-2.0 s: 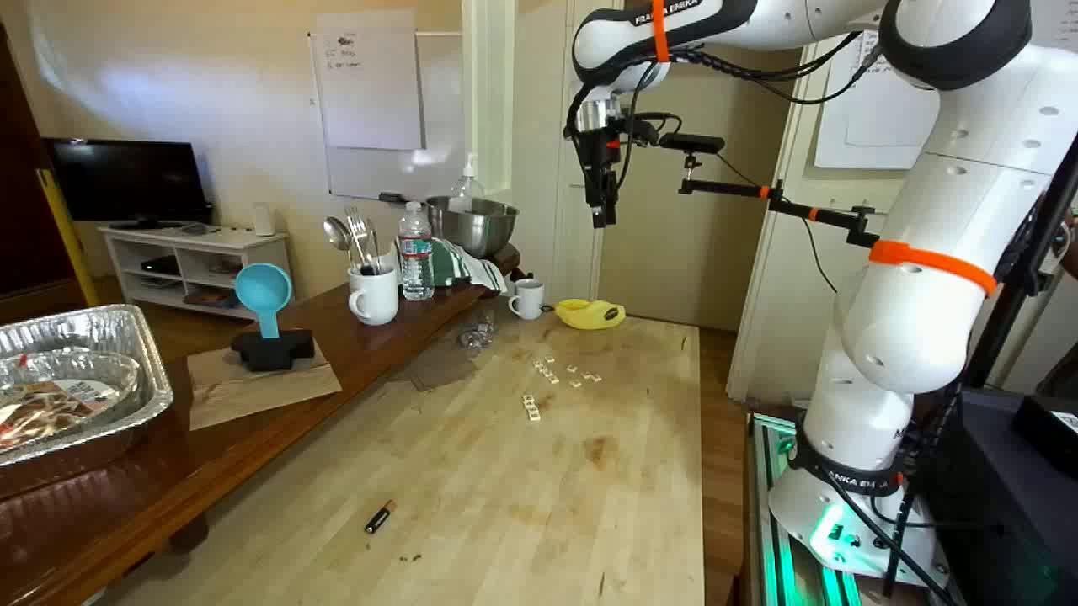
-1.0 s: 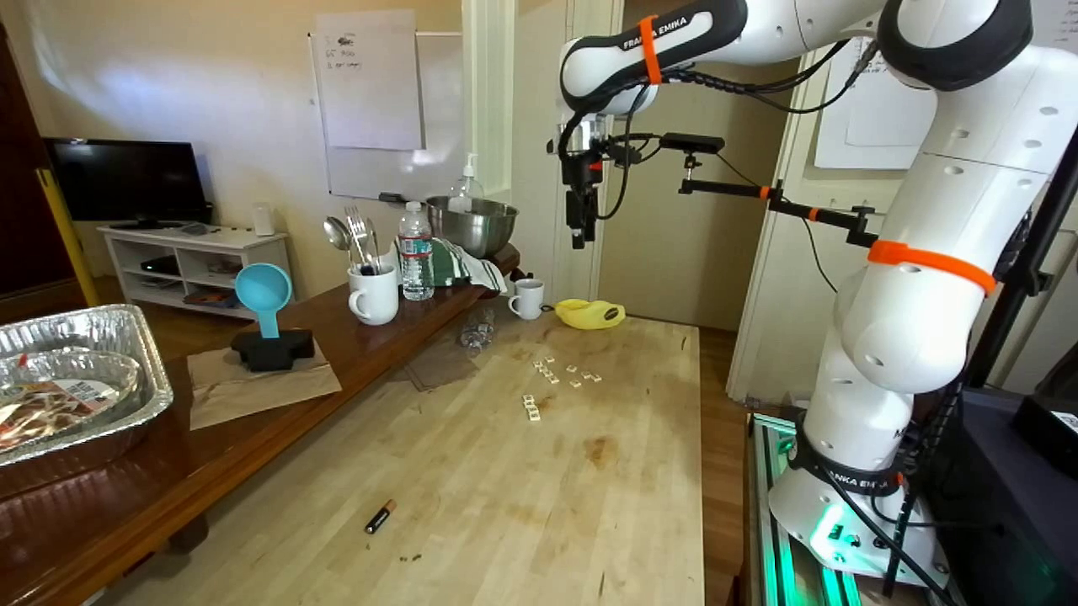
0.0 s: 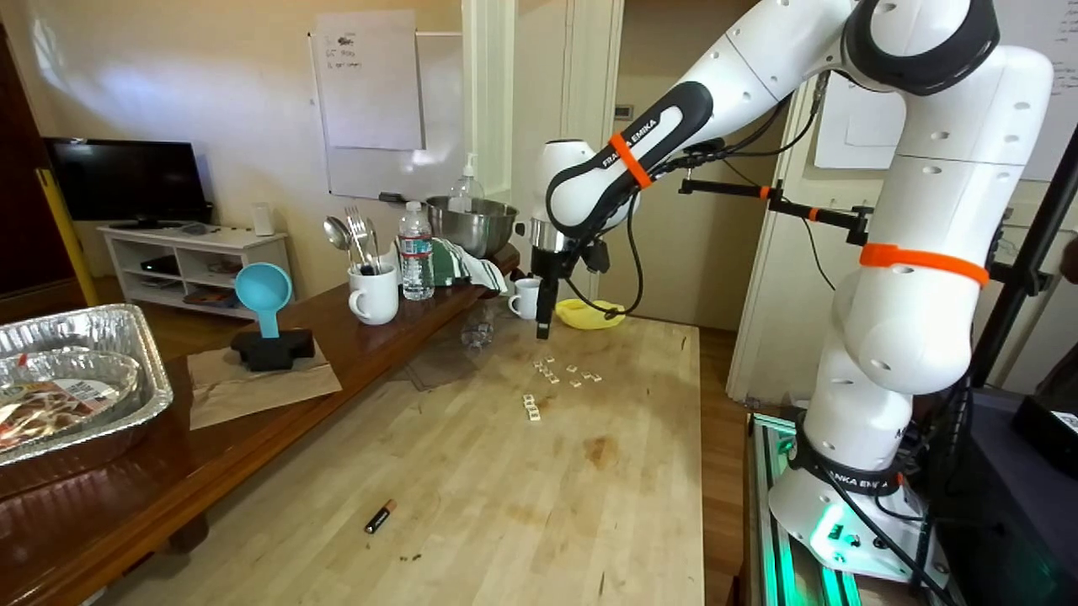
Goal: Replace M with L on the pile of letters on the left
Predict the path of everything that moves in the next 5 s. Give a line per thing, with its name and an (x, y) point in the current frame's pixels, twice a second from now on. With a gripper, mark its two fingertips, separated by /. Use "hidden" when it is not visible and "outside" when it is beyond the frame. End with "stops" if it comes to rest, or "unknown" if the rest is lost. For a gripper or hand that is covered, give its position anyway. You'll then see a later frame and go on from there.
white letter tile M: (529, 397) (529, 397) (529, 397) (529, 397) (529, 397) (529, 397) (530, 392) (539, 378) (542, 368) (537, 362) (536, 360)
gripper: (547, 318)/(543, 338) (544, 325)/(541, 344) (528, 352)/(525, 370) (529, 378)/(529, 385) (532, 390)/(532, 390) (529, 396)/(529, 396) (528, 392)/(528, 392) (539, 374)/(539, 374) (546, 365)/(546, 365) (537, 361)/(537, 362) (564, 369)/(564, 370)

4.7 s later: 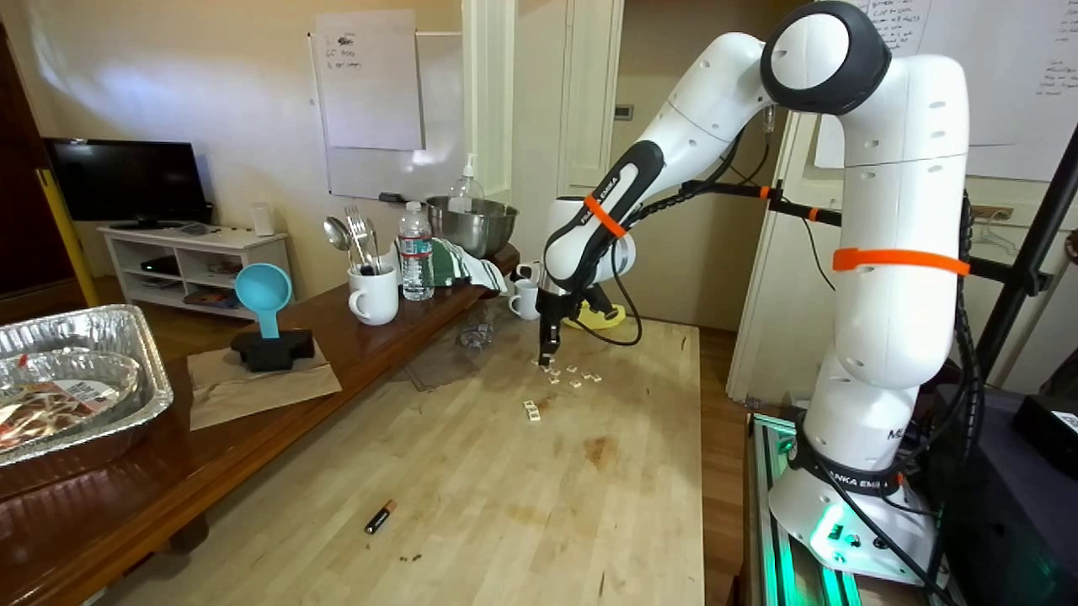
white letter tile L: (576, 384) (576, 384) (576, 384) (576, 384) (576, 384) (575, 385) (565, 390) (547, 394) stops
gripper: (543, 364)/(543, 364) (575, 372)/(575, 372) (581, 376)/(581, 376) (575, 376)/(576, 377) (577, 379)/(577, 380) (576, 380)/(576, 380) (568, 386)/(568, 386) (552, 390)/(552, 390) (547, 389)/(547, 390) (541, 385)/(541, 385) (539, 380)/(539, 380)

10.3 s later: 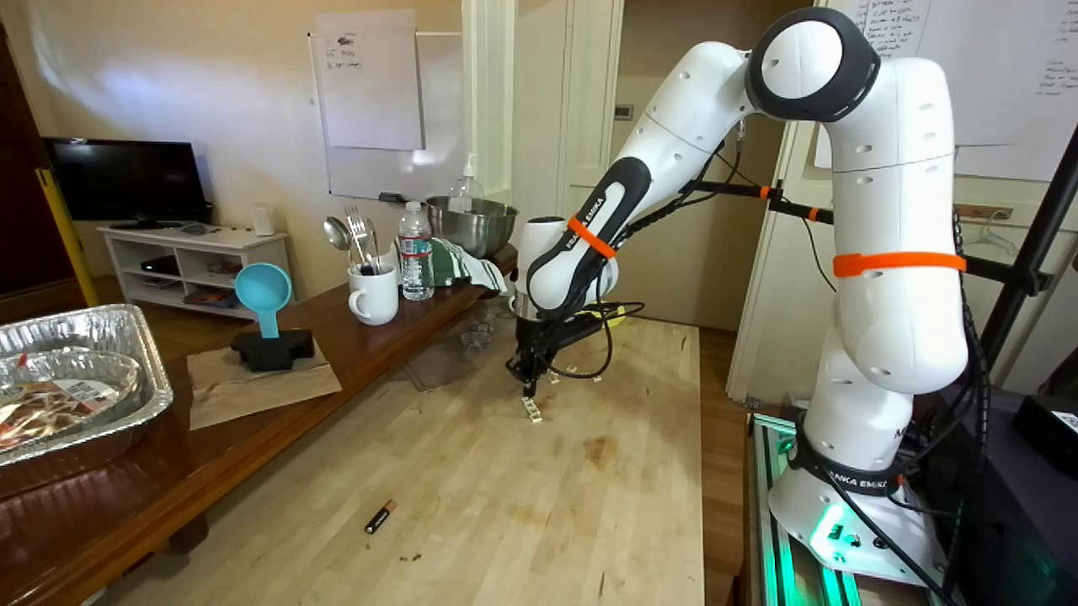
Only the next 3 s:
gripper: (529, 395)/(529, 395) (527, 391)/(526, 391) (518, 389)/(518, 390) (514, 387)/(513, 391) (517, 382)/(522, 400) (517, 375)/(531, 398) (523, 370)/(538, 393)

